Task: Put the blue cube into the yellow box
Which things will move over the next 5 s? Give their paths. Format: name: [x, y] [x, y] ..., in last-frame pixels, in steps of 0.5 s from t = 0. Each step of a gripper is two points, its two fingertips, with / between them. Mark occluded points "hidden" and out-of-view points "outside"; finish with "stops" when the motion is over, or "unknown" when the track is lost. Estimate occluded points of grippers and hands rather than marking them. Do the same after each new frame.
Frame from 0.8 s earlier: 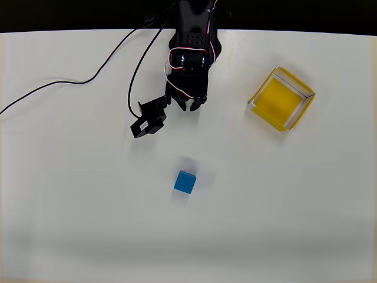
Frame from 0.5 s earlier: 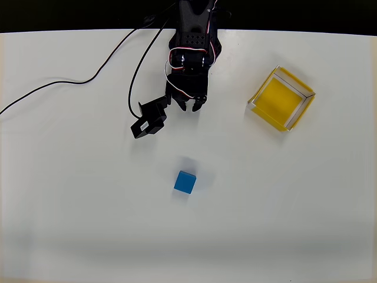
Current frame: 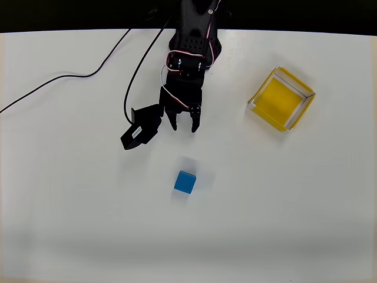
blue cube: [185, 182] [185, 182] [185, 182] [185, 182] [182, 183] [180, 184] [198, 180] [229, 173] [261, 166] [299, 119] [293, 101]
gripper: [176, 131]/[189, 133] [161, 159]/[192, 167] [167, 173]/[200, 180] [171, 182]/[203, 189] [171, 185]/[197, 190] [171, 185]/[188, 188] [170, 184]/[186, 186] [180, 198]/[197, 198] [253, 175]/[270, 168] [294, 129]/[306, 117] [288, 107]/[301, 96]

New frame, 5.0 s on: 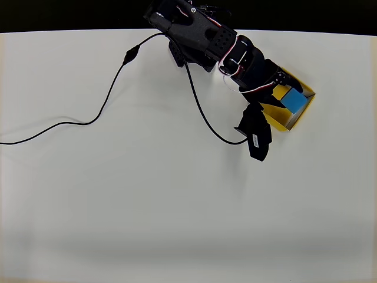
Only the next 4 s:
blue cube: [293, 101] [284, 97] [276, 94] stops
gripper: [288, 107]/[301, 96] [278, 104]/[289, 93] [274, 105]/[289, 88] [288, 125]/[302, 107] [236, 159]/[243, 156] [196, 148]/[198, 148] [184, 122]/[184, 122] [185, 110]/[185, 110] [185, 110]/[185, 110]

